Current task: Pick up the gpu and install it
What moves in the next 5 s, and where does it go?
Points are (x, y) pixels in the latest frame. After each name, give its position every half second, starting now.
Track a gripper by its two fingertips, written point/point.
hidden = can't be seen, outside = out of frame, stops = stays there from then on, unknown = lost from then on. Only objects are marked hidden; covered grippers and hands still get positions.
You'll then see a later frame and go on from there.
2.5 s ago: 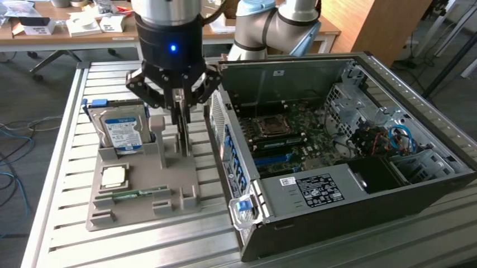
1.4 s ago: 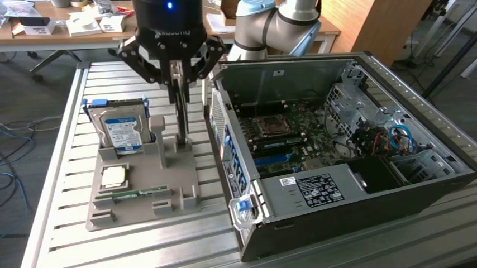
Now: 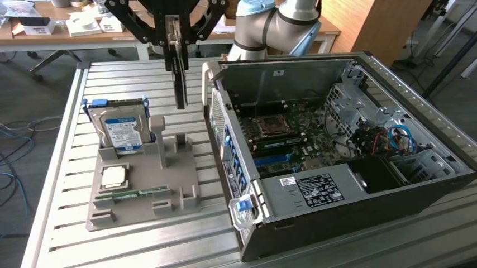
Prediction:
graphics card with black fan: (177, 69) (177, 69) (177, 69) (177, 69) (189, 69) (201, 68) (213, 68) (225, 67) (238, 67) (252, 66) (266, 65)
gripper: (183, 69)/(171, 69) (183, 68)/(171, 69) (183, 68)/(171, 69) (183, 68)/(171, 69) (187, 68)/(174, 69) (198, 67)/(186, 68) (213, 66)/(201, 67) (228, 65)/(216, 66) (242, 64)/(231, 65) (257, 63)/(246, 63) (270, 62)/(260, 62)

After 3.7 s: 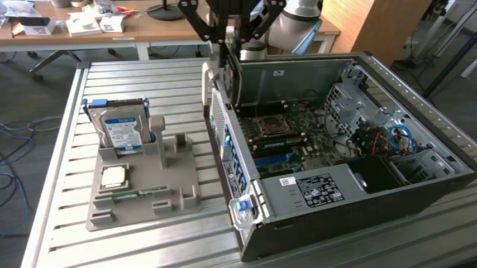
graphics card with black fan: (230, 67) (244, 66) (258, 66) (272, 65) (285, 65) (297, 64) (309, 63) (320, 62) (327, 61) (329, 62) (328, 65)
gripper: (234, 64)/(222, 65) (248, 63)/(237, 64) (262, 62)/(251, 63) (276, 61)/(265, 62) (289, 60)/(279, 61) (302, 60)/(292, 60) (314, 59)/(305, 59) (326, 58)/(317, 58) (336, 57)/(327, 58) (336, 57)/(328, 58) (335, 61)/(326, 62)

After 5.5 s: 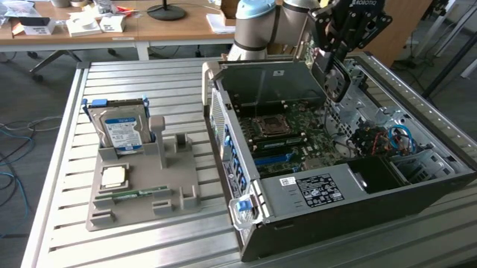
gripper: (333, 66)/(324, 66) (331, 70)/(322, 71) (329, 74)/(321, 75) (330, 75)/(321, 76) (336, 75)/(327, 76) stops

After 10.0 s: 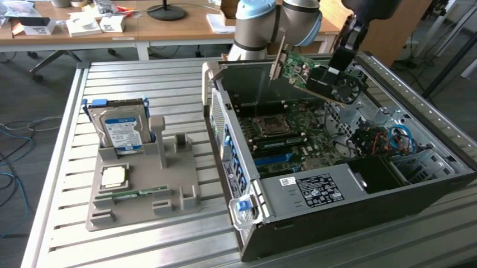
graphics card with black fan: (320, 78) (319, 79) (318, 80) (317, 81) (316, 82) (315, 82) (315, 83) (315, 85) (315, 86) stops

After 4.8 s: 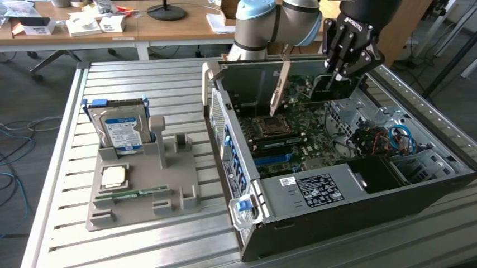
graphics card with black fan: (316, 88) (316, 89) (315, 90) (313, 94) (312, 97) (310, 101) (308, 103) (307, 106) (305, 109) (304, 111) (302, 114)
gripper: (327, 81)/(331, 87) (327, 81)/(331, 87) (326, 82)/(331, 88) (325, 85)/(329, 91) (323, 89)/(327, 95) (321, 93)/(326, 99) (320, 95)/(324, 101) (319, 98)/(323, 104) (318, 101)/(322, 107) (316, 104)/(320, 109) (315, 106)/(319, 112)

